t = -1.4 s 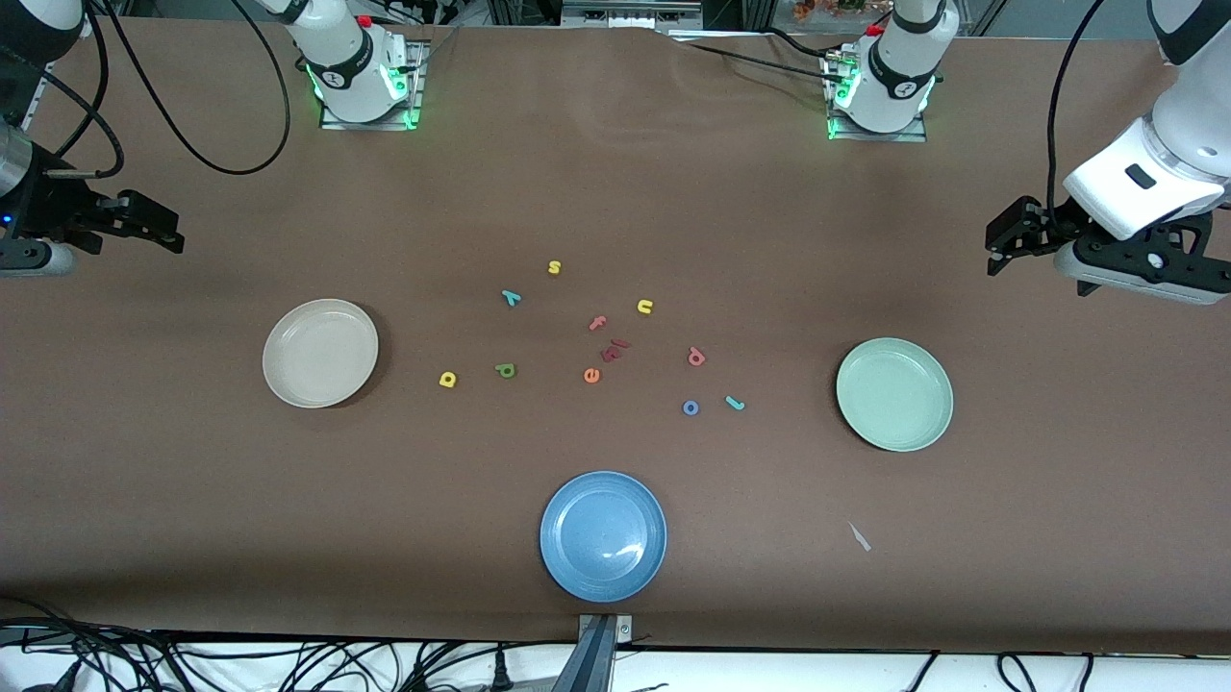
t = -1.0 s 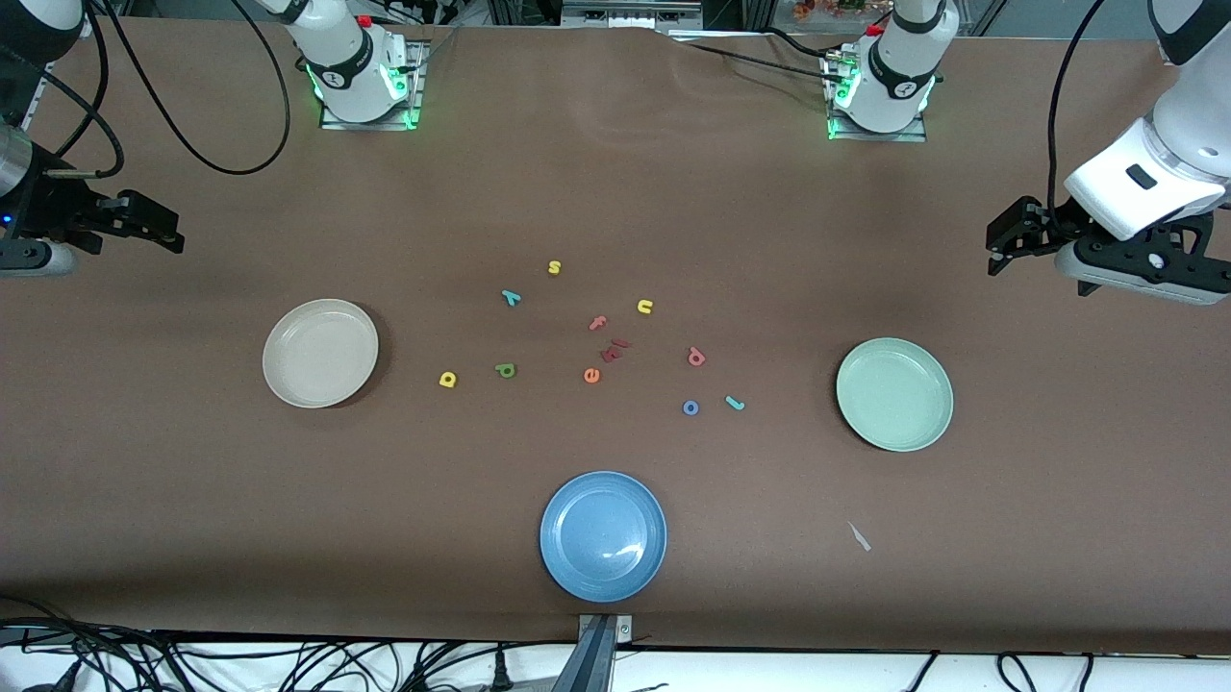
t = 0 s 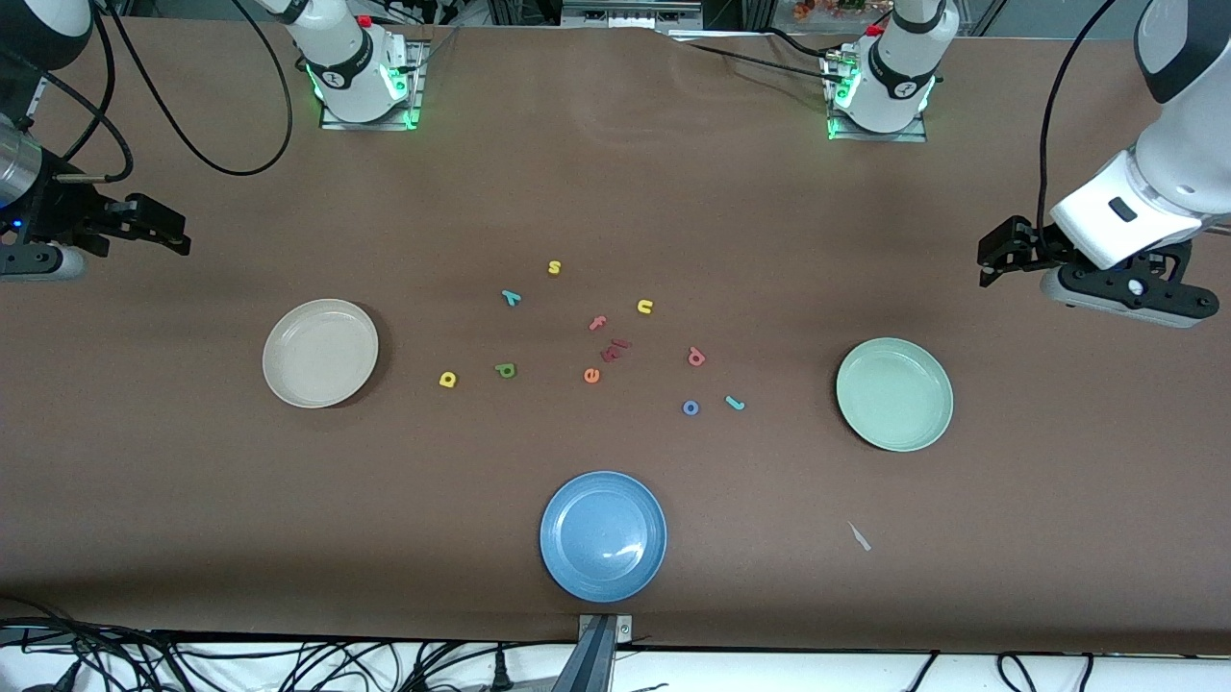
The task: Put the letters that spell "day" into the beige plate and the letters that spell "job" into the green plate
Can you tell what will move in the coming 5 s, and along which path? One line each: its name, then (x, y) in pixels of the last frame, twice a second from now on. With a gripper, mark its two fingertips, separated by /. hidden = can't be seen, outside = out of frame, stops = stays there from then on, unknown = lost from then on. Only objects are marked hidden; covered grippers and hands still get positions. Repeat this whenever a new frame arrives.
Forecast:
robot's left gripper: (984, 279)/(1062, 298) (967, 280)/(1045, 299) (928, 286)/(1000, 308) (815, 352)/(873, 378) (772, 391)/(822, 413) (747, 398)/(791, 419) (730, 395)/(775, 409) (712, 398)/(749, 388) (716, 400)/(737, 386) stops
robot's right gripper: (111, 250)/(185, 249) (140, 249)/(213, 244) (178, 253)/(251, 246) (211, 258)/(282, 249) (276, 279)/(345, 272) (370, 338)/(431, 337) (410, 364)/(462, 370) (422, 369)/(470, 379) (424, 369)/(469, 379) (432, 373)/(461, 379) (437, 376)/(453, 380)

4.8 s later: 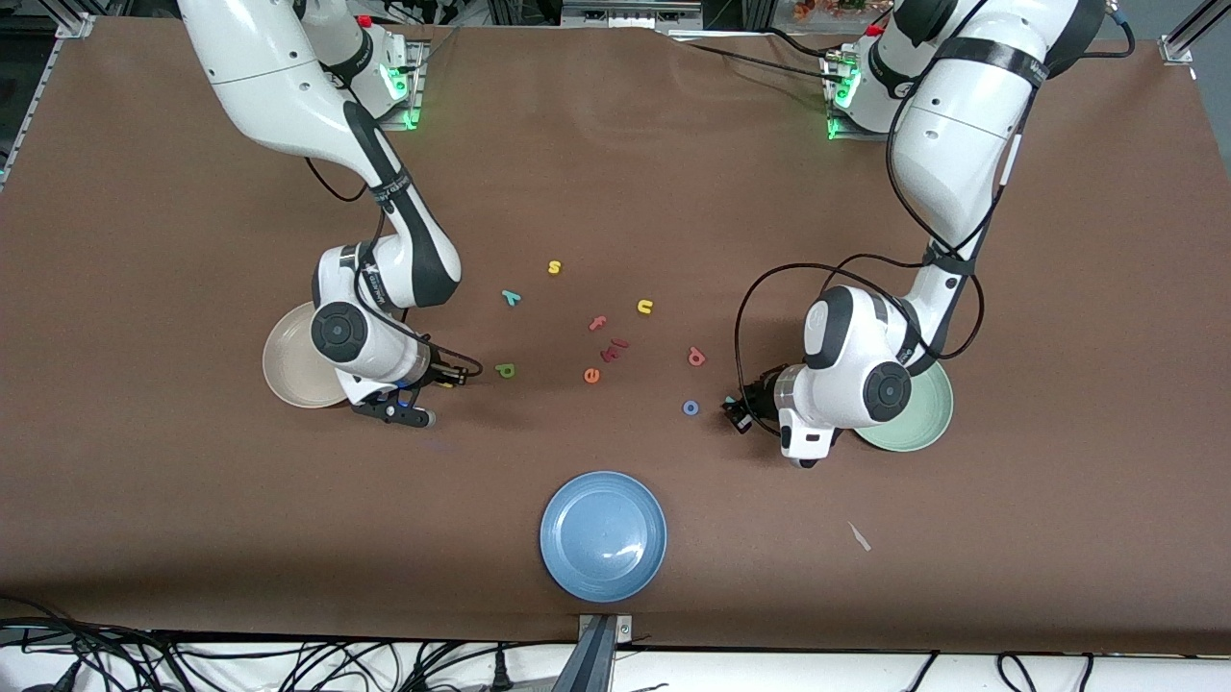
yellow letter d: hidden hidden hidden (360, 358) hidden hidden hidden (327, 359) stops
teal letter j: (735, 402) hidden hidden hidden hidden hidden hidden hidden (875, 379) stops
robot's left gripper: (724, 407)/(739, 392) (724, 408)/(732, 399) (721, 407)/(724, 404) (753, 407)/(756, 404) (843, 405)/(847, 404) (889, 377)/(893, 377) (878, 370)/(893, 370) (827, 373)/(877, 382) (724, 368)/(774, 388) (696, 403)/(740, 421) (675, 401)/(716, 417)
robot's right gripper: (435, 375)/(456, 380) (439, 378)/(452, 382) (411, 374)/(425, 376) (360, 355)/(375, 355) (310, 354)/(335, 349) (334, 357)/(384, 342) (395, 362)/(443, 341) (445, 376)/(489, 351) (475, 384)/(516, 356) (485, 381)/(516, 358) (490, 378)/(510, 363)

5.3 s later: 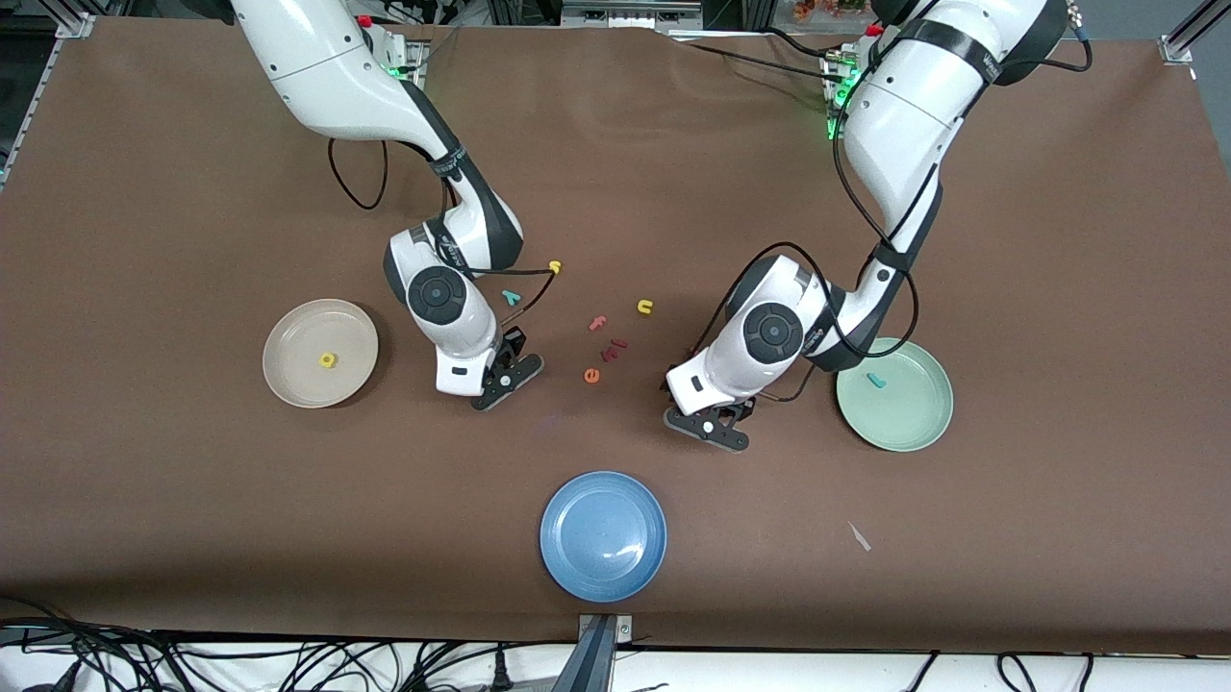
robot's left gripper: (672, 396)/(712, 412) (676, 395)/(708, 408) (681, 399)/(698, 406) (683, 404)/(695, 407) (718, 418)/(731, 421) (801, 408)/(814, 412) (856, 395)/(869, 398) (854, 388)/(886, 395) (790, 369)/(843, 375) (728, 352)/(780, 345) (685, 351)/(731, 333)
robot's right gripper: (493, 376)/(505, 367) (496, 374)/(500, 371) (491, 376)/(504, 368) (475, 386)/(520, 367) (468, 389)/(518, 377) (470, 387)/(519, 379) (467, 396)/(516, 386) (471, 398)/(518, 388) (476, 399)/(517, 391) stops

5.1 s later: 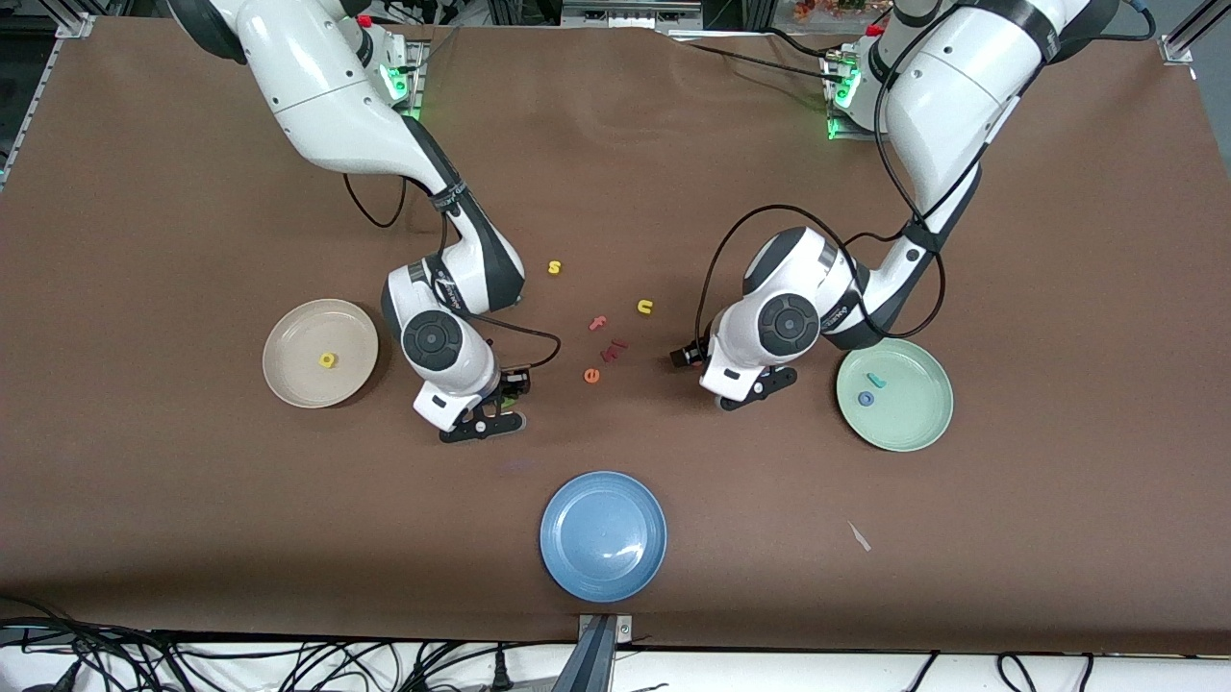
robot's left gripper: (682, 353)/(727, 334) (681, 358)/(711, 342) (676, 356)/(700, 343) (686, 355)/(696, 349) (684, 365)/(707, 351) (694, 369)/(709, 359) (696, 368)/(707, 361) (745, 368)/(759, 363) (844, 387)/(860, 387) (872, 388)/(903, 393) (833, 382)/(888, 396)
robot's right gripper: (482, 400)/(513, 394) (484, 400)/(516, 395) (488, 402)/(517, 398) (491, 402)/(515, 399) (492, 402)/(513, 400) (492, 402)/(512, 400) (482, 396)/(502, 394) (409, 371)/(431, 367) (341, 350)/(362, 343) (323, 350)/(353, 341) (377, 335)/(428, 326)

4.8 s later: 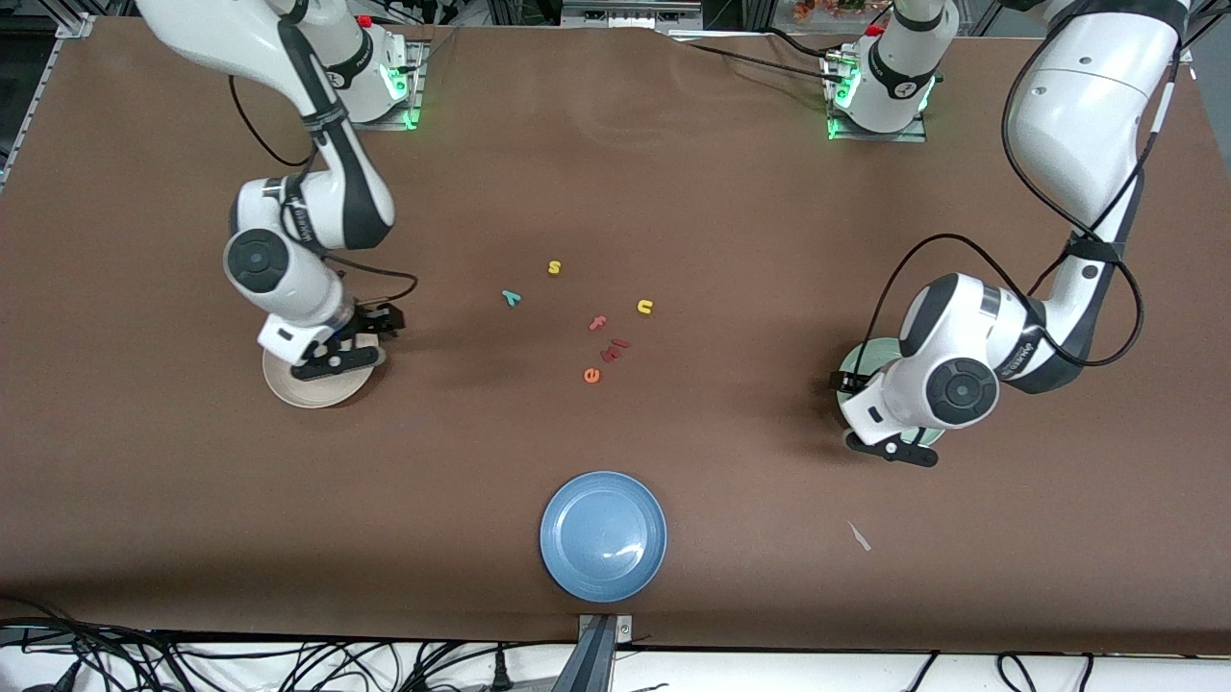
robot's left gripper: (842, 384)/(895, 396) (842, 367)/(903, 381) (928, 329)/(1003, 348) (974, 272)/(1051, 283) (987, 237)/(1063, 245) (984, 237)/(1061, 245) (982, 237)/(1058, 245) (977, 236)/(1053, 245) (979, 236)/(1056, 245) stops
robot's right gripper: (343, 344)/(393, 333) (424, 320)/(473, 309) (459, 307)/(506, 290) (472, 305)/(513, 278) (481, 308)/(514, 282) (492, 311)/(518, 291) (498, 308)/(517, 293) (502, 307)/(514, 297) (502, 307)/(512, 300) (447, 335)/(459, 329) (355, 355)/(369, 352)

